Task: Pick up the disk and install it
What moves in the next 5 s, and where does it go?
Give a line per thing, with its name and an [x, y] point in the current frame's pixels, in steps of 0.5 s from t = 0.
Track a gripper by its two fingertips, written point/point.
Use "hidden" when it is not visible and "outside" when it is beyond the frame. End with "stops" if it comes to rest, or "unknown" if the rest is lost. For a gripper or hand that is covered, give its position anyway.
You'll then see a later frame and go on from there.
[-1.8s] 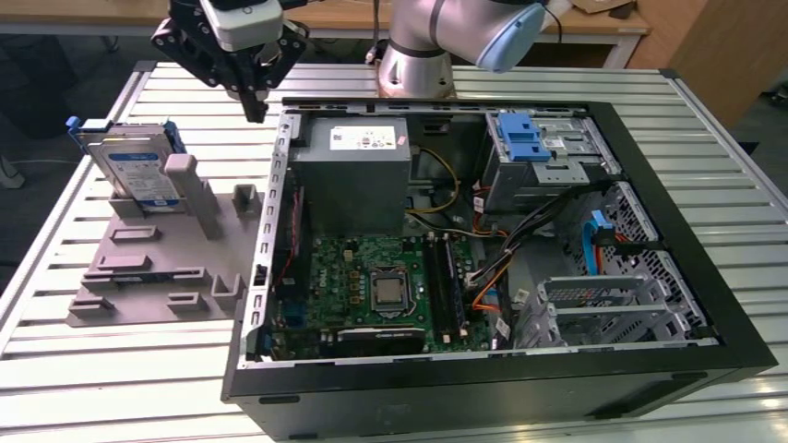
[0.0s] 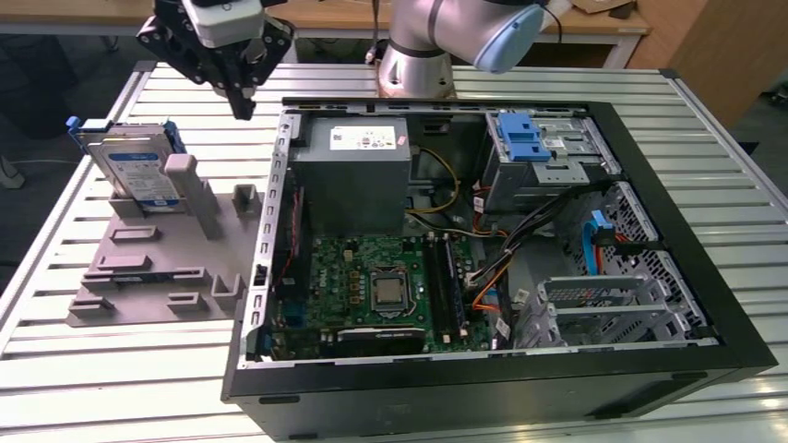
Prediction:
gripper: [250, 117]/[250, 117] [248, 113]/[247, 113] [242, 109]/[242, 109] [238, 108]/[238, 108] [238, 108]/[237, 108] [233, 107]/[233, 107] [222, 106]/[221, 106] [215, 105]/[214, 105] stops

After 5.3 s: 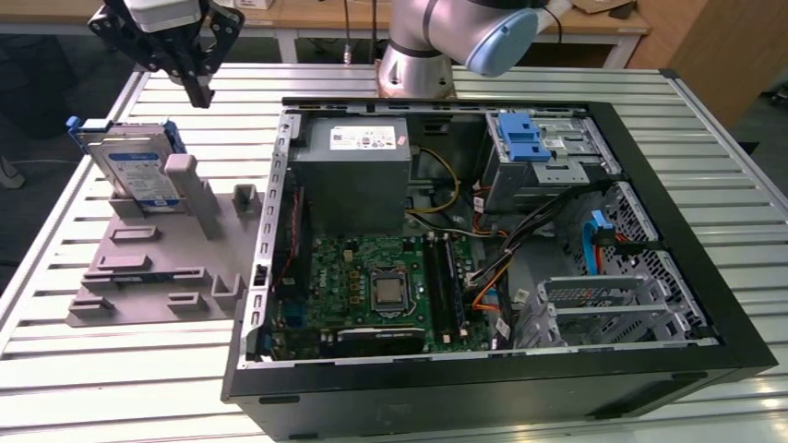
gripper: [208, 105]/[207, 105] [203, 106]/[202, 106] [198, 106]/[197, 106] [194, 107]/[194, 107] [192, 107]/[191, 107] [188, 108]/[187, 107] [184, 108]/[183, 108] [180, 108]/[179, 108] [177, 107]/[176, 107] [172, 104]/[171, 104] [159, 104]/[159, 104]

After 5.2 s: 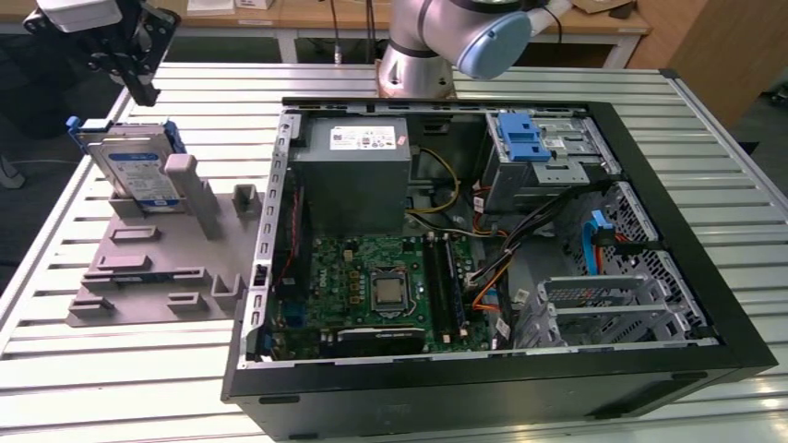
gripper: [155, 104]/[154, 104] [142, 109]/[141, 109] [128, 114]/[128, 114] [116, 115]/[115, 115] [101, 113]/[100, 113] [94, 111]/[93, 111] [87, 110]/[87, 110] stops

